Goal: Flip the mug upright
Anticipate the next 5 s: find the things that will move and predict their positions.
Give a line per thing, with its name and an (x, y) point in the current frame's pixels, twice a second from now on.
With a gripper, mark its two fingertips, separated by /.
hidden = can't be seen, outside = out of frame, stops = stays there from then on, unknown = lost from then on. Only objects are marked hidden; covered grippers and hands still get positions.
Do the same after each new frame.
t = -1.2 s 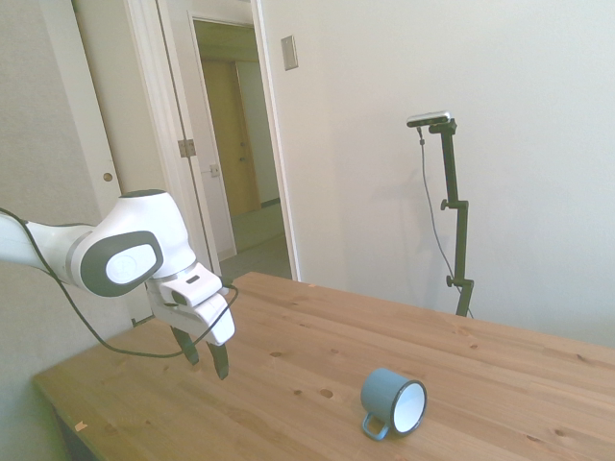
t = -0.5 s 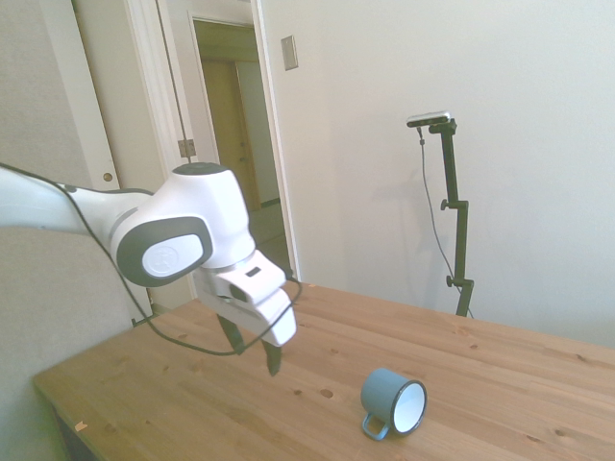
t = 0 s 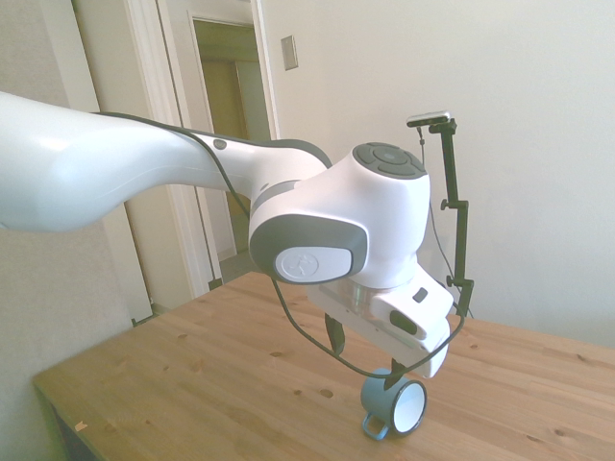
blue enamel mug: (393, 402) (393, 402) (393, 402) (393, 402) (393, 402) (391, 401) (385, 399) (379, 394) (382, 370) (380, 344) (371, 349)
gripper: (372, 384)/(330, 351) (420, 382)/(374, 346) (442, 408)/(401, 366) (416, 405)/(385, 362) (403, 399)/(375, 356) (395, 398)/(369, 355) (387, 388)/(372, 364) (383, 380)/(377, 370) (379, 365)/(379, 365) (375, 318)/(375, 318) (358, 327)/(358, 327)

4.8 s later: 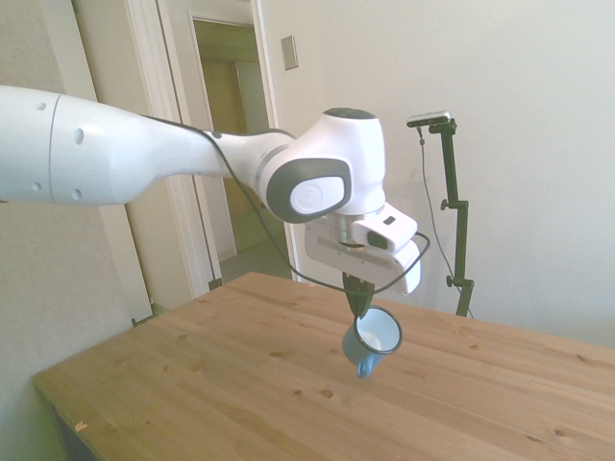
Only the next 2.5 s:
blue enamel mug: (372, 338) (370, 366) (375, 385) (379, 392) (382, 396) (385, 399)
gripper: (366, 315)/(366, 315) (356, 342)/(356, 342) (358, 358)/(358, 358) (364, 371)/(364, 371) (373, 370)/(367, 369) (326, 342)/(308, 338)

